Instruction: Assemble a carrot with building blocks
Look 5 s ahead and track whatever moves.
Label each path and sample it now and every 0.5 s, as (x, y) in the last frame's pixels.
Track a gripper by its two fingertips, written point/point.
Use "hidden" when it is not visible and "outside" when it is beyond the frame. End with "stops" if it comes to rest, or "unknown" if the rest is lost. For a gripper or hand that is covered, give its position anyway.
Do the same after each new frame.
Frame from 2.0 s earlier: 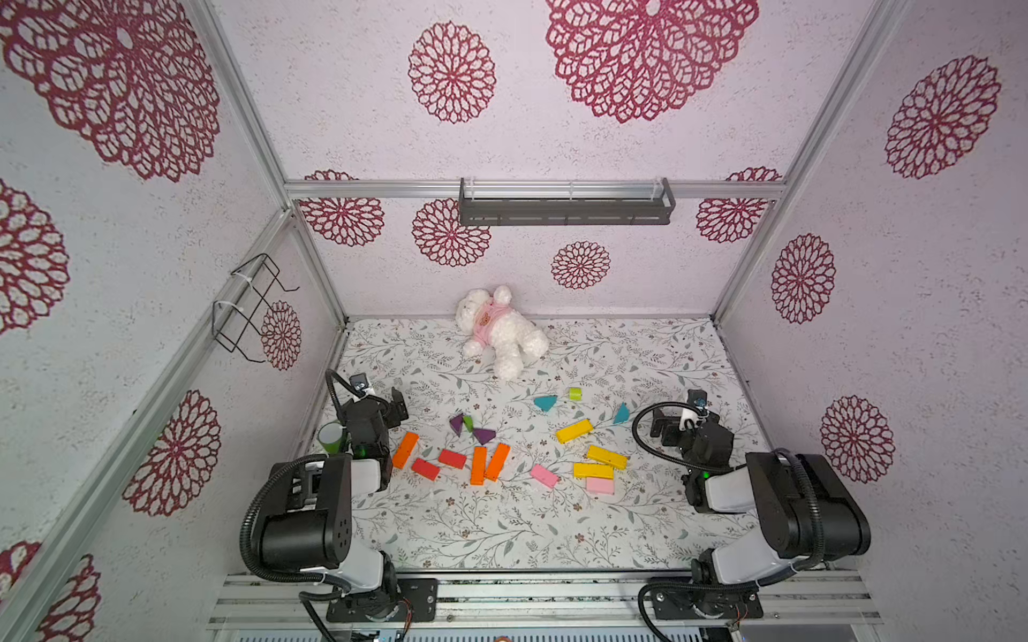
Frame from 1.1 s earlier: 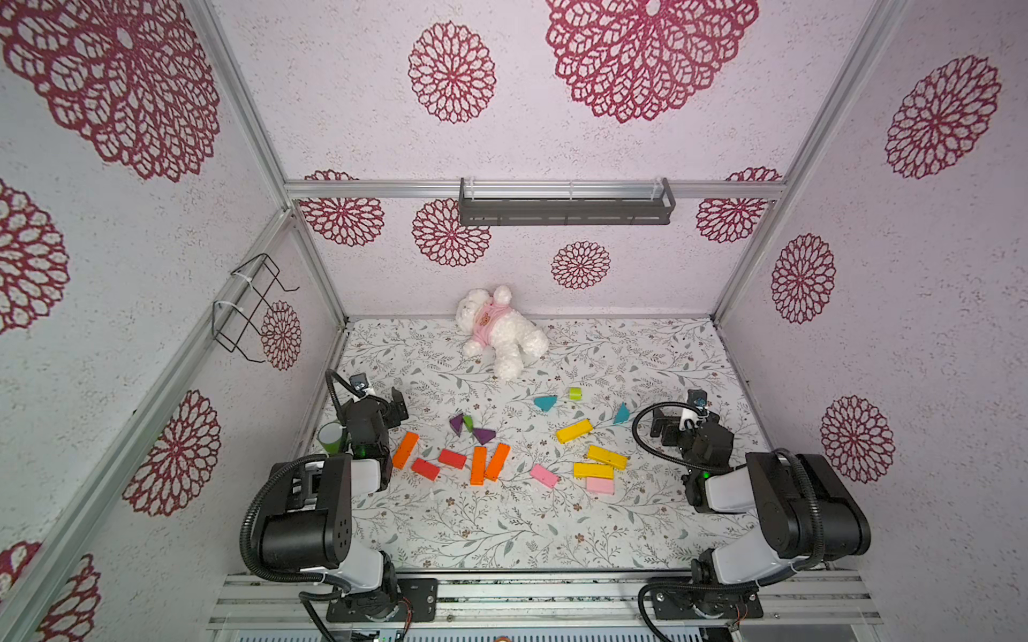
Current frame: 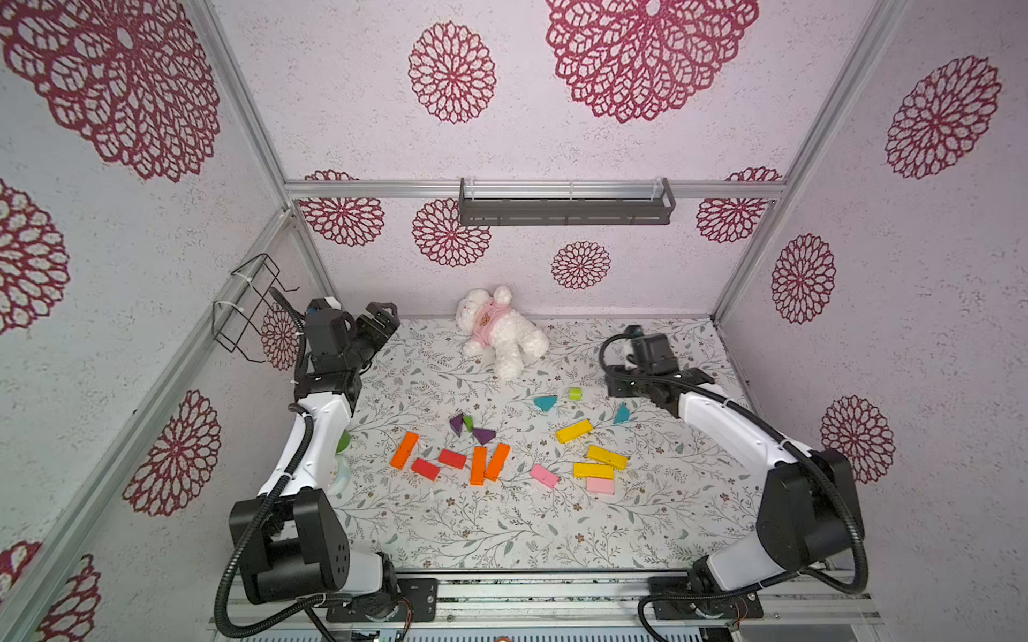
robot's left gripper: (373, 333)/(394, 305) (403, 344)/(420, 315) (406, 345)/(423, 316) stops
robot's right gripper: (607, 377)/(631, 377) (545, 408)/(566, 395) (534, 405)/(550, 394) (538, 403)/(550, 397) (538, 404)/(548, 400) (536, 405)/(547, 400) (536, 389)/(553, 382) (575, 376)/(593, 373) (565, 390)/(581, 388) (559, 397)/(570, 395) (563, 411)/(578, 406)

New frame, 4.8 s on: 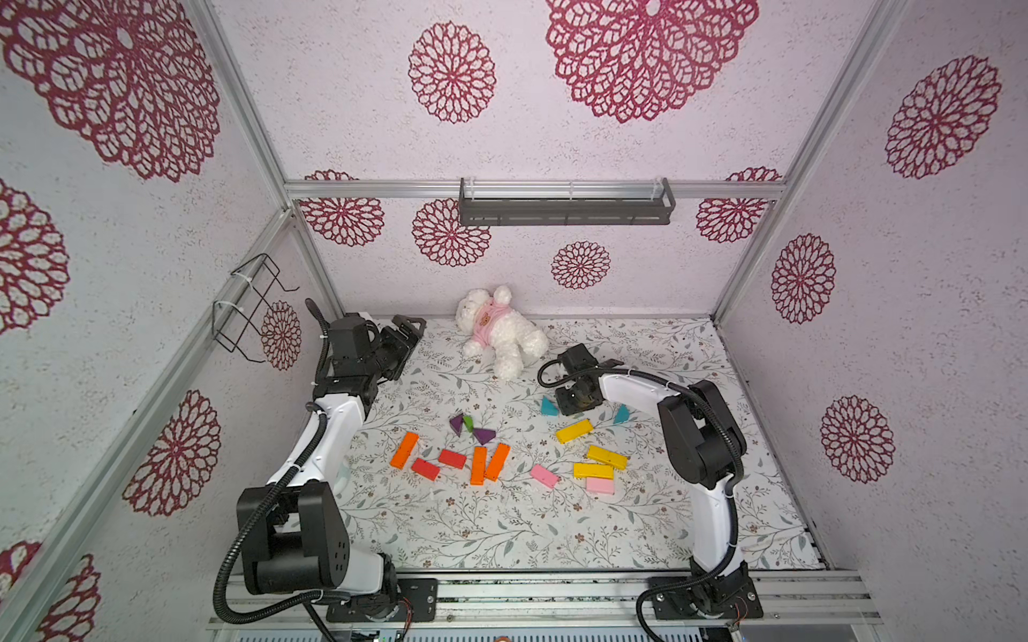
robot's right gripper: (563, 407)/(573, 404) (566, 411)/(581, 406) (573, 416)/(586, 411) (583, 414)/(595, 410) (576, 397)/(588, 395) (572, 397)/(585, 397) (569, 404)/(581, 405) stops

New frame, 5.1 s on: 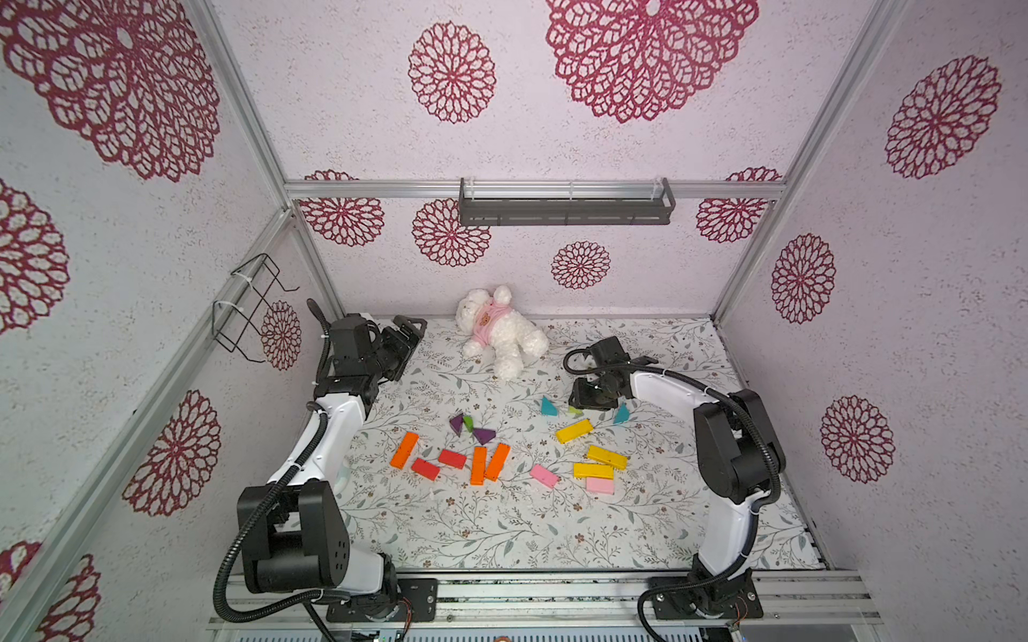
lime green block: (577, 409) hidden hidden hidden hidden (572, 383) (569, 377) (568, 379) (569, 385) hidden hidden
robot's left gripper: (410, 352)/(426, 322) (410, 352)/(426, 322) (410, 352)/(426, 322) (410, 352)/(426, 322) (410, 352)/(426, 322) (446, 350)/(465, 326) (492, 373)/(527, 392) (533, 370)/(562, 406) (560, 376)/(582, 411) (563, 380)/(583, 413) (564, 386)/(580, 415)
robot's right gripper: (569, 403)/(583, 404) (570, 411)/(590, 400) (573, 408)/(589, 398) (571, 407)/(581, 401) (575, 406)/(584, 404) (565, 382)/(570, 384) (565, 370)/(568, 372) (567, 379)/(569, 381) (564, 387)/(566, 389) (561, 391)/(564, 393) (559, 398)/(561, 399)

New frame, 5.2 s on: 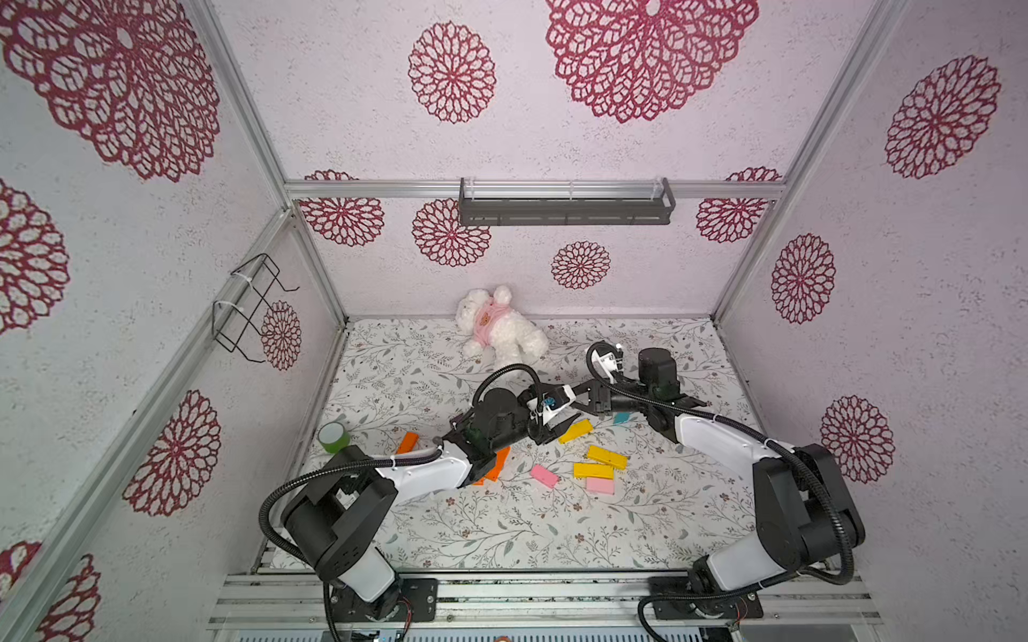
robot's left gripper: (564, 387)/(579, 415) (564, 389)/(575, 409) (565, 392)/(574, 408) (565, 394)/(574, 410) (563, 394)/(571, 410) (562, 385)/(572, 399) (582, 375)/(594, 385) (576, 388)/(588, 394) (568, 401)/(581, 408) (578, 395)/(590, 402) (580, 400)/(592, 408)
robot's right gripper: (559, 398)/(561, 399) (559, 399)/(561, 401) (560, 401)/(561, 403) (559, 399)/(562, 402) (566, 396)/(571, 399) (598, 375)/(604, 379) (616, 374)/(622, 380) stops

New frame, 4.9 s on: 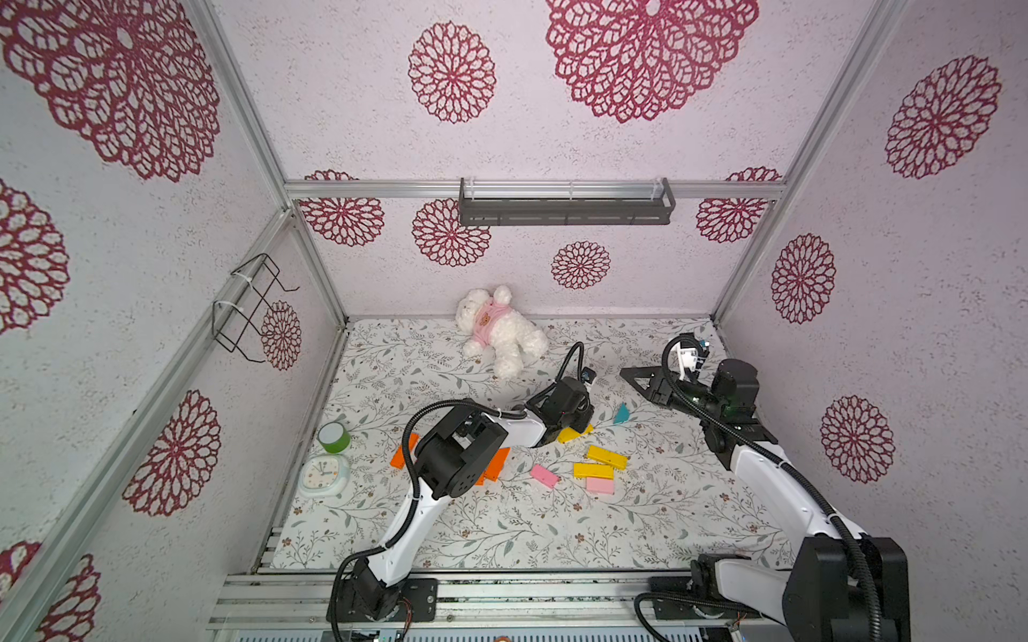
robot's left gripper: (580, 400)/(592, 408) (578, 400)/(592, 409) (575, 398)/(594, 411) (581, 376)/(601, 391) (462, 318)/(490, 318) (414, 349)/(440, 340) stops
robot's right gripper: (621, 372)/(627, 376) (623, 371)/(628, 374) (624, 372)/(630, 375) (631, 364)/(639, 367) (577, 396)/(594, 395) (539, 406)/(559, 400) (563, 403)/(583, 396) (581, 412)/(602, 406) (585, 410)/(606, 405) stops

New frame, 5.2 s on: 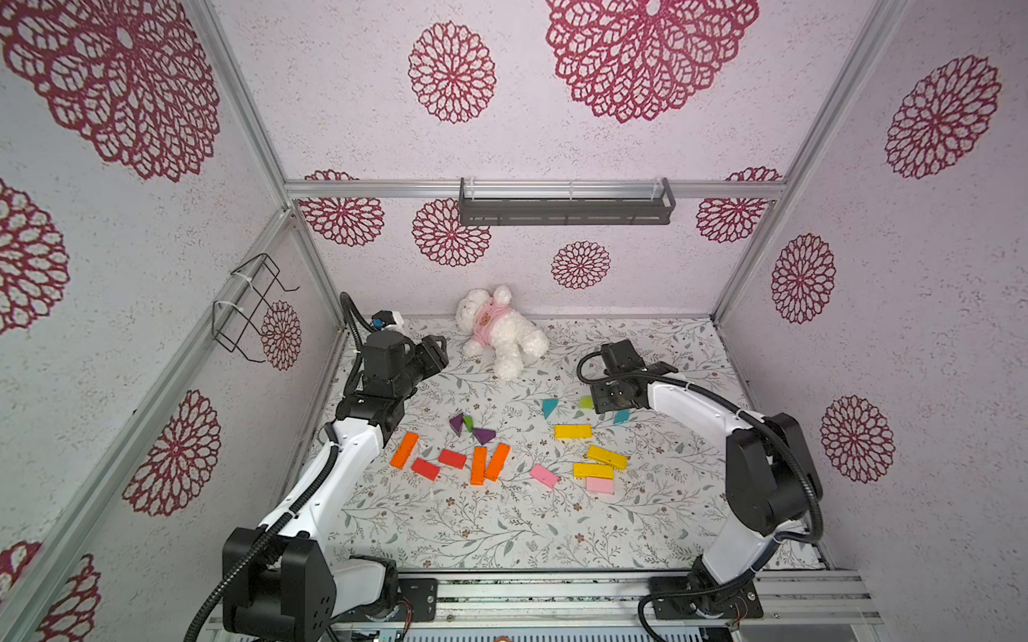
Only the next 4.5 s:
teal triangular block: (622, 412) hidden hidden hidden hidden (578, 339) (578, 339) (578, 339) (581, 352) (585, 374)
robot's right gripper: (597, 402)/(622, 397) (608, 423)/(634, 420) (610, 419)/(627, 417) (608, 411)/(621, 411) (598, 401)/(613, 402) (587, 359)/(613, 362) (585, 332)/(610, 340) (584, 327)/(607, 336) (579, 347)/(598, 352) (584, 362)/(601, 365)

